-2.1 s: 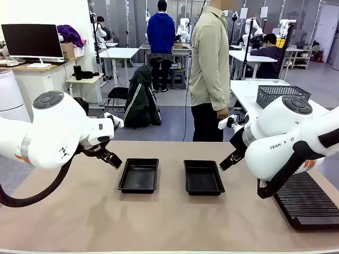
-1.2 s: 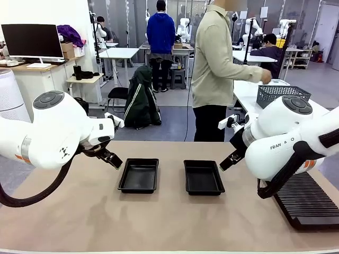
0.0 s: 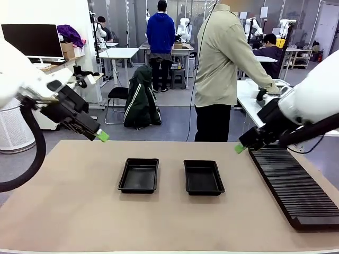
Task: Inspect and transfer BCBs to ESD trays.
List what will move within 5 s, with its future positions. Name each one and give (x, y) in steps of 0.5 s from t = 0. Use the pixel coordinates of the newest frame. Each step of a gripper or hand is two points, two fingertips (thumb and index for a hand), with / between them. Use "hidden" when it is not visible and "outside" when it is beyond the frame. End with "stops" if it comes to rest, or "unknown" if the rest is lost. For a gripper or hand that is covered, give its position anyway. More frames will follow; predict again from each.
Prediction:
hand on the left: (279, 94)/(281, 98) (284, 82)/(284, 87) (288, 71)/(288, 77) (279, 67)/(278, 73) (268, 66)/(268, 71) (266, 65)/(266, 69) (256, 69)/(256, 74) (257, 69)/(256, 74) (257, 69)/(256, 74) (260, 69)/(259, 73) (262, 68)/(261, 73)
hand on the right: outside outside outside outside outside (263, 62)/(266, 62) (262, 62)/(269, 57) (261, 63)/(267, 61) (260, 64)/(266, 65) (258, 65)/(262, 67) (257, 65)/(260, 67)
robot's left gripper: (106, 140)/(95, 138) (88, 120)/(85, 132) (68, 109)/(72, 130) (53, 102)/(62, 127) (50, 102)/(61, 127) (41, 104)/(53, 129) (38, 103)/(51, 128) (36, 103)/(48, 128) (36, 103)/(47, 128) (35, 105)/(46, 130) (34, 107)/(44, 131)
robot's right gripper: (255, 148)/(237, 150) (271, 147)/(258, 138) (285, 144)/(280, 125) (292, 139)/(296, 113) (291, 137)/(297, 110) (297, 137)/(303, 110) (304, 142)/(309, 116) (306, 144)/(309, 118) (307, 144)/(311, 118) (310, 143)/(316, 116) (309, 140)/(317, 113)

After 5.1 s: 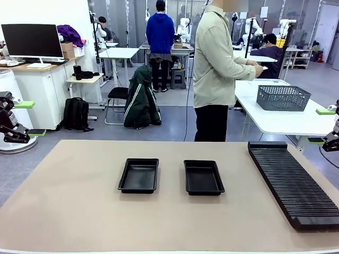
green circuit board: (261, 68) (261, 70) (263, 70) (264, 69) (264, 67) (265, 66) (261, 68) (246, 76) (229, 89) (237, 100) (266, 119)
hand on the left: (262, 68)/(261, 72) (262, 67)/(263, 73) (264, 68)/(266, 73) (264, 68)/(265, 73) (265, 68)/(264, 73) (266, 68)/(263, 72) (262, 68)/(259, 74) (247, 74)/(247, 81) (228, 85)/(228, 95) (201, 104)/(201, 112) (187, 117)/(188, 123)
hand on the right: (256, 65)/(260, 67) (256, 65)/(260, 67) outside outside outside (258, 67)/(263, 65) (255, 66)/(260, 66) (245, 70)/(248, 73) (231, 84)/(233, 87) (241, 94)/(244, 97) (269, 111)/(273, 114)

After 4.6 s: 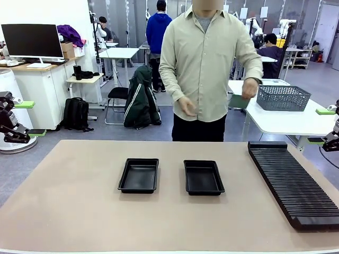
green circuit board: (239, 102) (272, 123) (287, 151) (288, 165) (289, 168) stops
hand on the left: (194, 108)/(195, 115) (185, 119)/(187, 125) (177, 127)/(179, 133) (172, 130)/(174, 135) (172, 132)/(174, 137) (170, 139)/(169, 144) (172, 144)/(169, 149) (181, 146)/(177, 151) (197, 139)/(194, 144) (238, 112)/(235, 116) (271, 84)/(268, 88)
hand on the right: (244, 96)/(247, 99) (276, 115)/(280, 117) (289, 142)/(293, 145) (291, 157)/(295, 161) (293, 153)/(300, 158) (270, 136)/(276, 140) (241, 126)/(244, 129) (229, 124)/(231, 126) (231, 114)/(232, 117) outside outside
robot's right gripper: (309, 140)/(317, 114) (309, 140)/(317, 114) (309, 140)/(317, 114) (309, 140)/(317, 114) (309, 140)/(317, 114) (309, 140)/(317, 114) (310, 139)/(318, 113) (324, 124)/(326, 101) outside outside (335, 88)/outside

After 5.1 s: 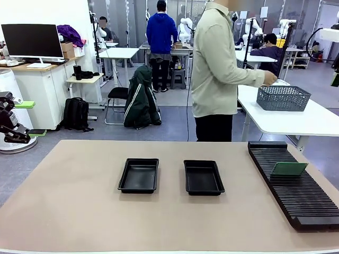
hand on the left: (276, 78)/(274, 83) (281, 94)/(284, 97) (283, 92)/(287, 94) (285, 90)/(289, 91) (286, 86)/(289, 87) (281, 75)/(283, 78) (276, 70)/(276, 74) (271, 72)/(271, 76) (266, 74)/(265, 78) (270, 72)/(268, 76) (274, 70)/(272, 75)
hand on the right: outside outside outside outside outside outside outside outside (266, 70)/(279, 65) (266, 68)/(273, 69) (266, 67)/(271, 69)
robot's right gripper: (332, 87)/outside (329, 88)/outside (329, 87)/outside (320, 101)/outside (311, 121)/(329, 136) (299, 138)/(315, 154) (289, 148)/(303, 164) (281, 155)/(293, 172) (281, 157)/(293, 173) (283, 156)/(294, 173) (285, 163)/(289, 169)

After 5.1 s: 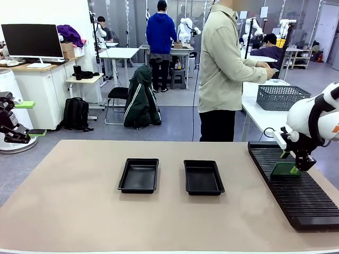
green circuit board: (289, 169) (288, 168) (287, 168) (287, 168) (287, 168) (287, 167) (288, 164) (297, 152) (310, 127) (323, 105) (327, 103)
green circuit board: (273, 70) (274, 70) (274, 69) (273, 68) (273, 67) (271, 66) (267, 66) hidden hidden hidden hidden
hand on the left: (275, 70)/(273, 75) (276, 70)/(275, 75) (276, 70)/(276, 74) (276, 68)/(275, 73) (276, 67)/(273, 72) (272, 65)/(271, 72) (263, 65)/(267, 73) (256, 72)/(258, 77) (254, 76)/(255, 80) (249, 70)/(251, 75) (249, 70)/(252, 75)
hand on the right: (266, 67)/(271, 69) (266, 67)/(271, 68) (266, 66)/(271, 68) (264, 67)/(270, 67) (263, 68)/(270, 66) (261, 68)/(268, 66) (259, 66)/(265, 64) (262, 78)/(268, 79) (263, 85)/(267, 87) (258, 75)/(264, 77) (247, 71)/(250, 73)
robot's right gripper: (287, 165)/(288, 167) (287, 165)/(289, 168) (288, 166)/(288, 167) (288, 166)/(289, 167) (288, 166)/(289, 167) (288, 166)/(289, 167) (289, 165)/(289, 165) (299, 150)/(299, 150) (311, 123)/(312, 123) (326, 104)/(326, 105) (331, 101)/(331, 101)

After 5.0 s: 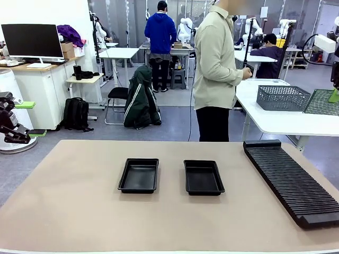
green circuit board: (327, 103) (327, 103) (320, 103) (287, 108) (248, 121) (209, 136) (181, 150) (160, 152) (146, 159) (140, 167) (140, 171)
hand on the left: (249, 70)/(252, 75) (256, 69)/(258, 75) (273, 79)/(273, 85) (280, 91)/(283, 94) (282, 93)/(286, 96) (283, 93)/(287, 95) (286, 78)/(290, 79) (279, 70)/(282, 73) (274, 66)/(277, 69) (269, 67)/(272, 70) (267, 69)/(269, 73)
robot's right gripper: (331, 101)/(331, 101) (331, 101)/(331, 101) (326, 102)/(327, 102) (289, 106)/(289, 106) (242, 122)/(242, 122) (204, 135)/(204, 135) (182, 149)/(181, 148) (161, 150)/(160, 149) (147, 157)/(147, 157) (142, 166)/(142, 165) (141, 169)/(141, 169)

